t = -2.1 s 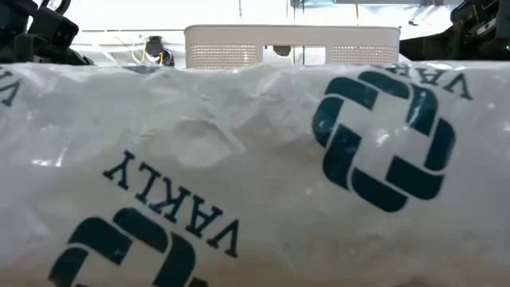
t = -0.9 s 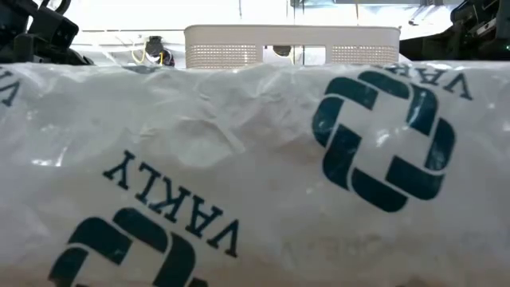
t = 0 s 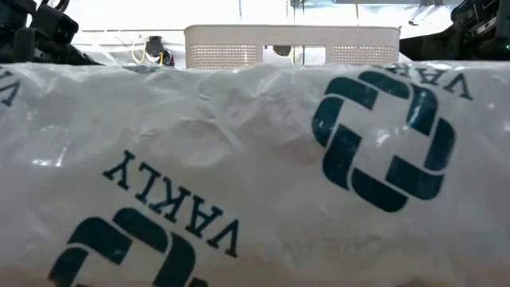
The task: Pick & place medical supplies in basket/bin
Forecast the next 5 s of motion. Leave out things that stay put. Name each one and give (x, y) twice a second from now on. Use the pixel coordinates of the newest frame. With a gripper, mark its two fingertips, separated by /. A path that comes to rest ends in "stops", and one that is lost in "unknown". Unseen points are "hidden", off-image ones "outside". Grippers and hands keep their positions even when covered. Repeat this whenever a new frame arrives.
robot's right gripper: (397, 47)/(397, 47) (397, 47)/(397, 47) (402, 25)/(402, 25) outside outside outside/(465, 21) outside outside outside outside outside

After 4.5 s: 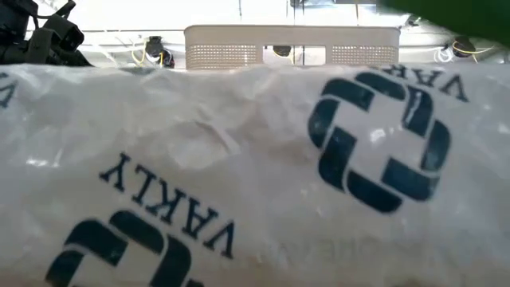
green bandage roll: (466, 8) hidden hidden hidden (282, 26) hidden hidden hidden hidden hidden hidden
robot's left gripper: (155, 71)/(155, 70) (156, 71)/(155, 70) (156, 64)/(156, 64) (156, 62)/(156, 62) (156, 52)/(156, 52) stops
robot's right gripper: outside outside outside outside (296, 35)/(296, 36) (291, 130)/(290, 130) (298, 160)/(297, 160) (299, 158)/(293, 155) (300, 135)/(294, 131) (316, 26)/(314, 27) (362, 9)/(362, 10)

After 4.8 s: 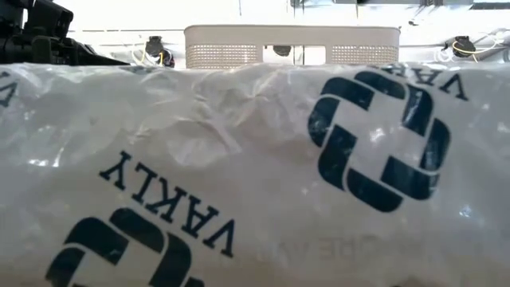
white perforated plastic basket: (292, 68) (292, 68) (292, 68) (292, 68) (291, 67) (287, 65) (281, 69) stops
robot's left gripper: (156, 53)/(156, 53) (157, 56)/(157, 56) (168, 60)/(168, 59) (219, 14)/(217, 15) (262, 82)/(241, 98) (265, 119)/(242, 142) (255, 152)/(241, 165) (249, 116)/(245, 118) outside outside outside
robot's right gripper: outside (367, 33)/(367, 33) (371, 42)/(371, 42) (371, 42)/(371, 42) (371, 43)/(371, 43) (377, 38)/(377, 38) (376, 38)/(376, 38) (376, 37)/(376, 37) outside outside outside

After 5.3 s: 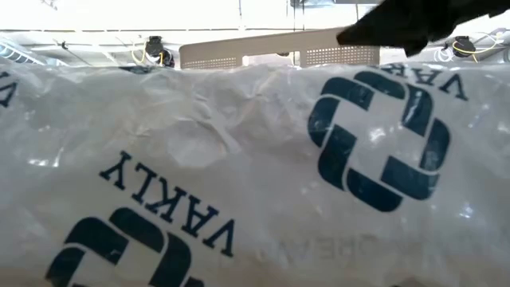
white perforated plastic basket: (280, 71) (285, 73) (295, 78) (303, 81) stops
robot's left gripper: outside outside outside outside outside (258, 12)/(259, 11) (286, 56)/(286, 56) (298, 100)/(299, 100) (300, 134)/(301, 133) (298, 141)/(301, 139) (285, 56)/(285, 51)
robot's right gripper: (348, 37)/(348, 37) (364, 58)/(364, 58) (376, 58)/(376, 58) outside outside outside (401, 13)/(401, 13) stops

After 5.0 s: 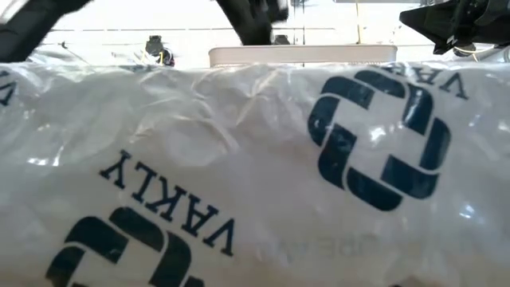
robot's left gripper: (288, 67)/(289, 63) outside (191, 17)/(191, 17) (175, 41)/(175, 41) (174, 51)/(174, 51) (172, 48)/(172, 47) (172, 46)/(171, 45) (173, 47)/(172, 46) stops
robot's right gripper: (401, 12)/(401, 12) (403, 8)/(403, 8) (403, 8)/(403, 8) (402, 12)/(402, 12) (402, 14)/(402, 14) (401, 16)/(401, 16) outside outside (438, 49)/(425, 74) (443, 130)/(431, 143) (450, 150)/(434, 159)

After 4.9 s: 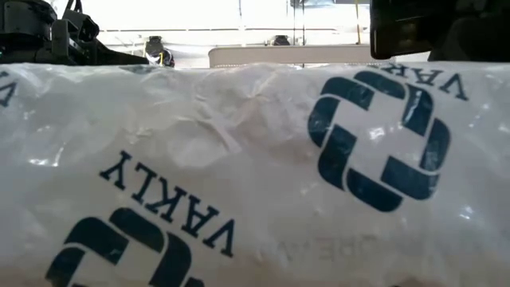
orange pill bottle with white cap: hidden hidden (392, 53) (410, 0) hidden hidden (445, 5) (370, 21) (295, 38) hidden hidden
robot's left gripper: (173, 50)/(172, 48) (173, 51)/(172, 50) (173, 51)/(172, 50) (173, 52)/(172, 50) (174, 58)/(173, 57) (174, 60)/(174, 58) (175, 58)/(175, 57) (175, 58)/(175, 58) (174, 55)/(174, 55) (175, 58)/(175, 57) (175, 62)/(175, 62)
robot's right gripper: (449, 150)/(435, 159) (475, 176)/(452, 179) (465, 152)/(445, 158) outside outside outside outside outside (295, 14)/(296, 17) (277, 101)/(276, 103) (288, 137)/(286, 136)

